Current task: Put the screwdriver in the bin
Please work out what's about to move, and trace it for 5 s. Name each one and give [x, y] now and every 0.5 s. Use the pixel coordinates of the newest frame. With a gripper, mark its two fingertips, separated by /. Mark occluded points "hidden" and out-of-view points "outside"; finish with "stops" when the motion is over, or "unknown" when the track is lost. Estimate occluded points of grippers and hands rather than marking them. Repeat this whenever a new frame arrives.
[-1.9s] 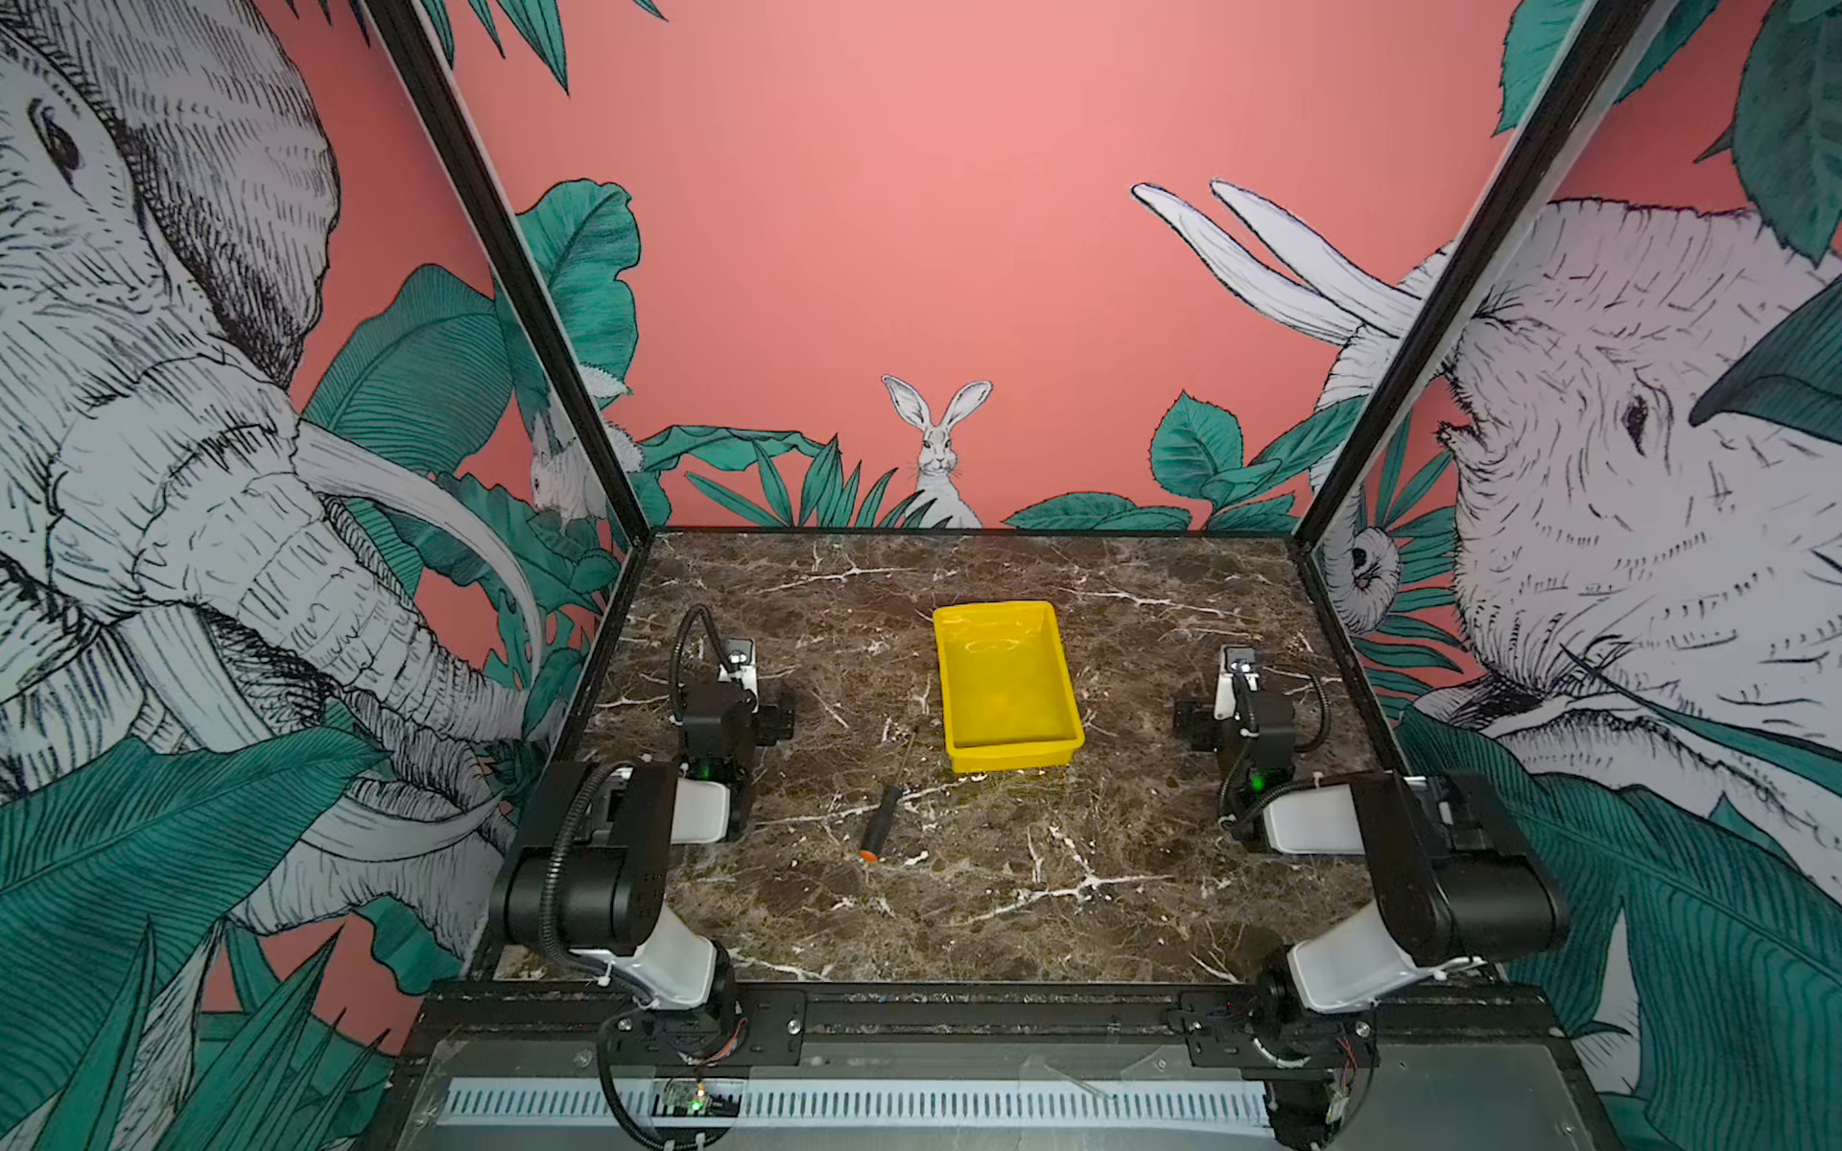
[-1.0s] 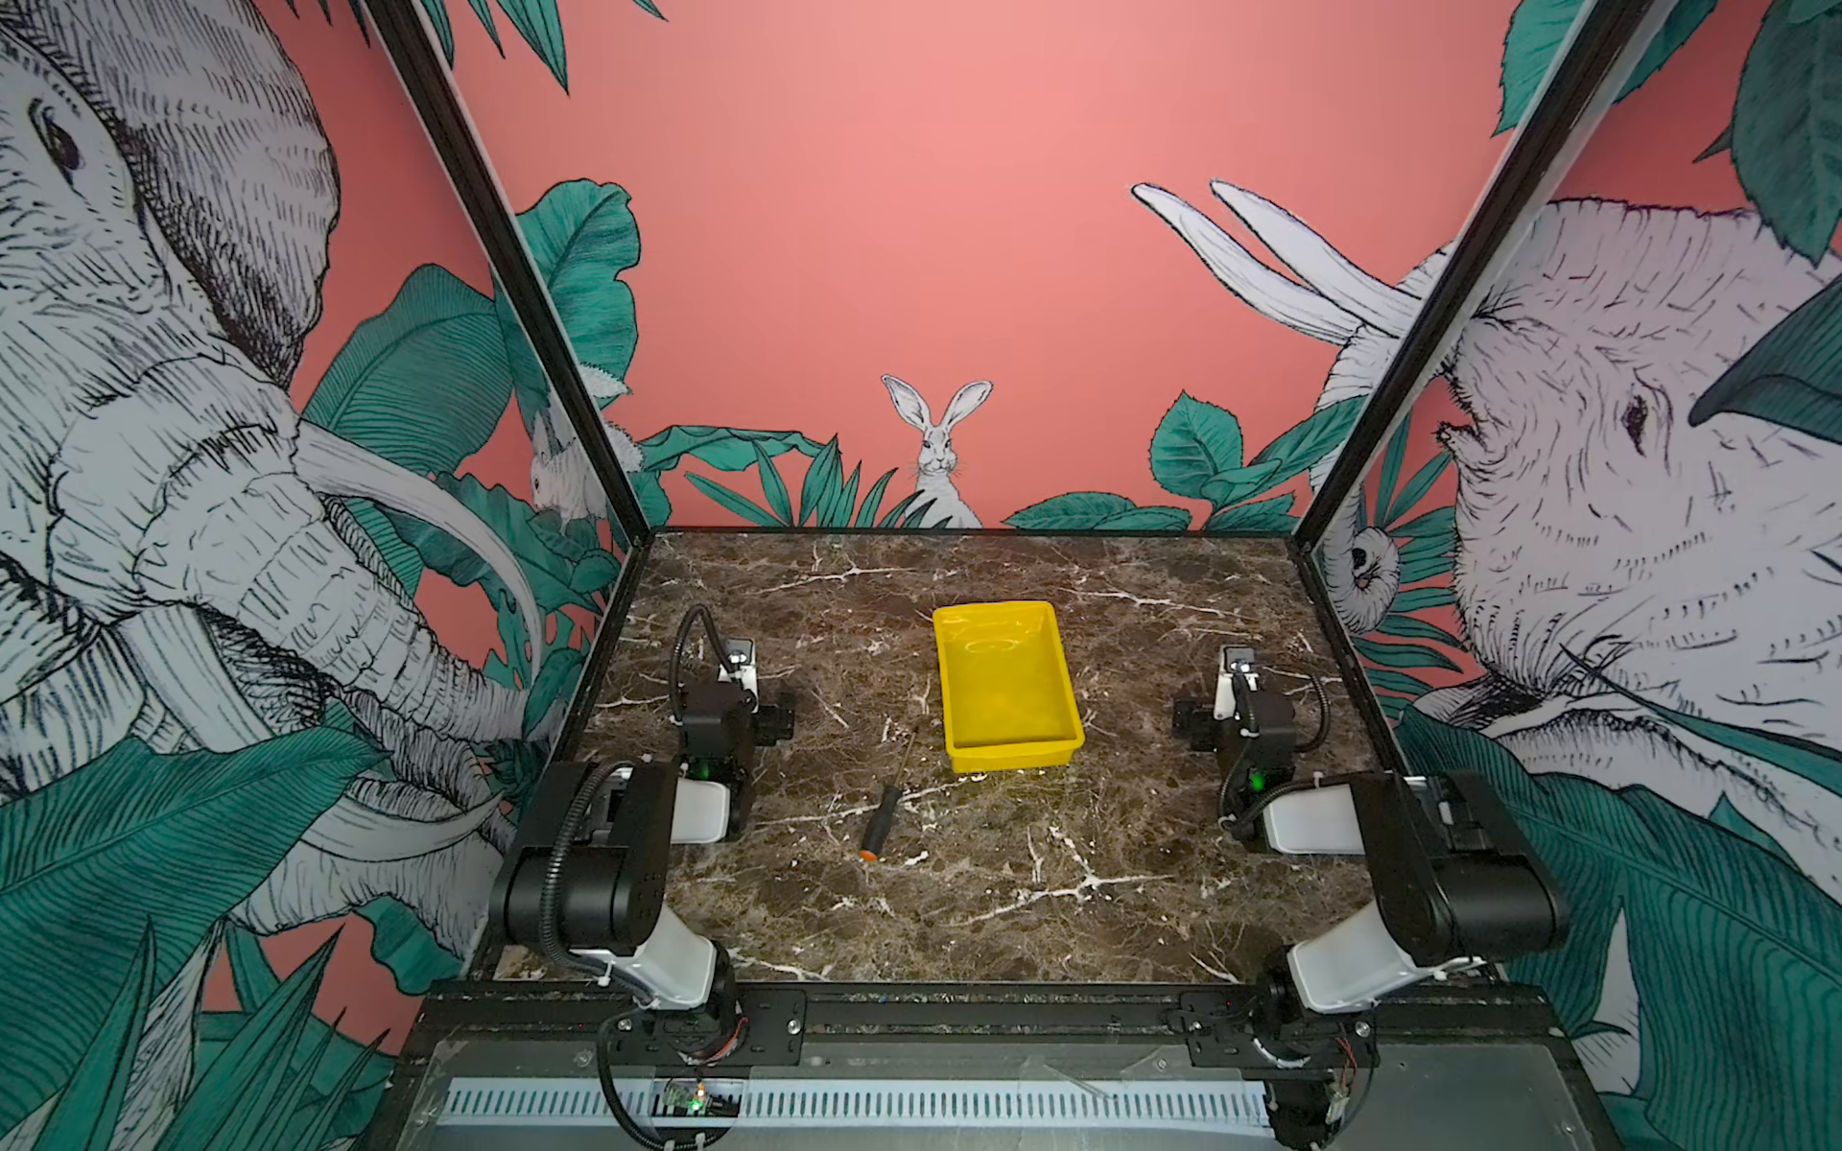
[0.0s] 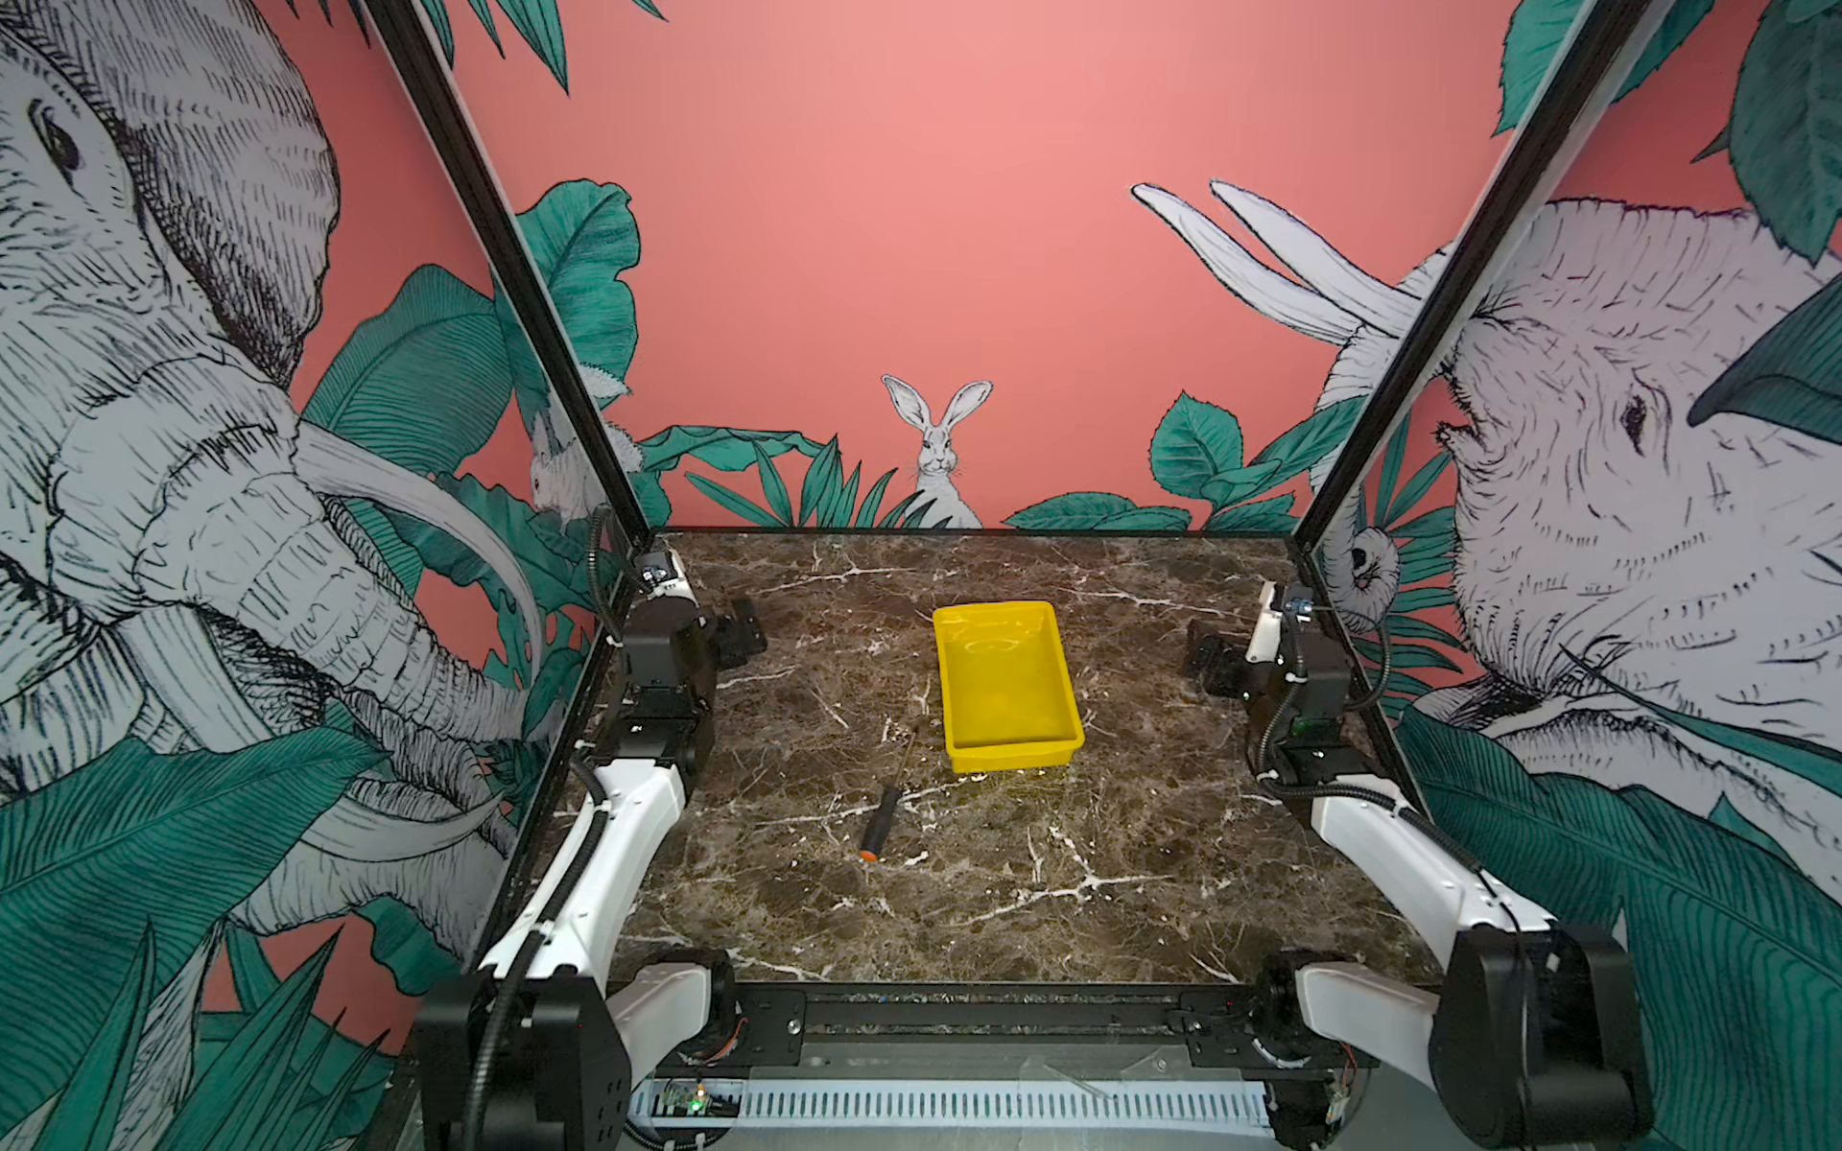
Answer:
black and orange screwdriver: [887, 803] [887, 803] [887, 803] [887, 803] [884, 808] [889, 764] [941, 722] [1001, 682] stops
left gripper: [745, 601]/[760, 642] [823, 714]/[835, 762] [864, 779]/[892, 812] [866, 818]/[905, 832] [869, 823]/[897, 829] [877, 783]/[900, 789] [927, 738]/[952, 747] [984, 694]/[1010, 705] [984, 699]/[1013, 708] [980, 697]/[1023, 713] [1022, 649]/[1042, 681]
right gripper: [1197, 630]/[1194, 676] [1141, 652]/[1140, 693] [1118, 665]/[1118, 705] [1127, 667]/[1127, 708] [1131, 668]/[1131, 708] stops

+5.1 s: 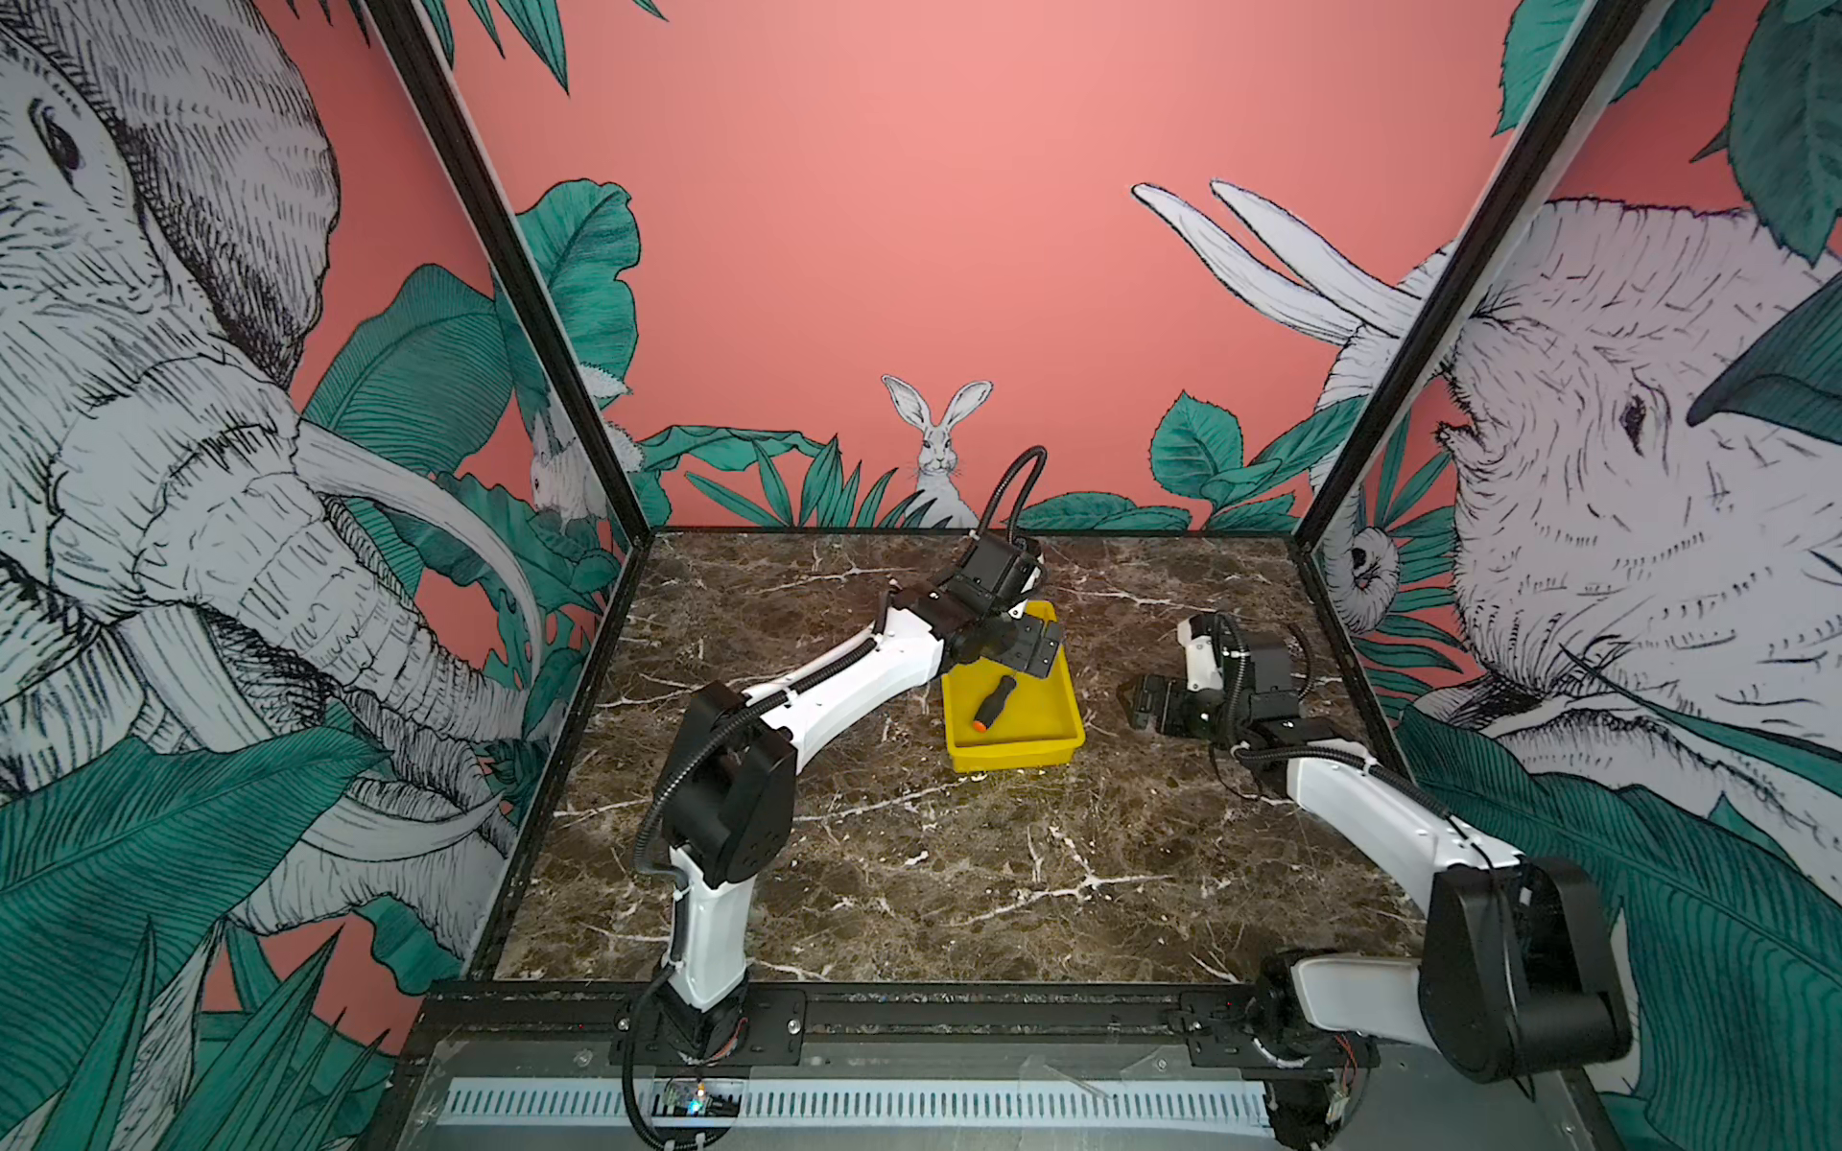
left gripper: [1036, 633]/[1048, 670] [1016, 639]/[1010, 682] [940, 651]/[932, 696] [866, 652]/[859, 702] [806, 659]/[803, 710] [792, 671]/[789, 719] [789, 683]/[787, 729] stops
right gripper: [1134, 679]/[1134, 722] [1134, 676]/[1134, 719] [1124, 670]/[1124, 711] [1141, 657]/[1140, 703] [1181, 643]/[1175, 694] [1184, 663]/[1180, 711] [1182, 680]/[1179, 723] [1175, 690]/[1172, 730] [1181, 702]/[1178, 740] stops

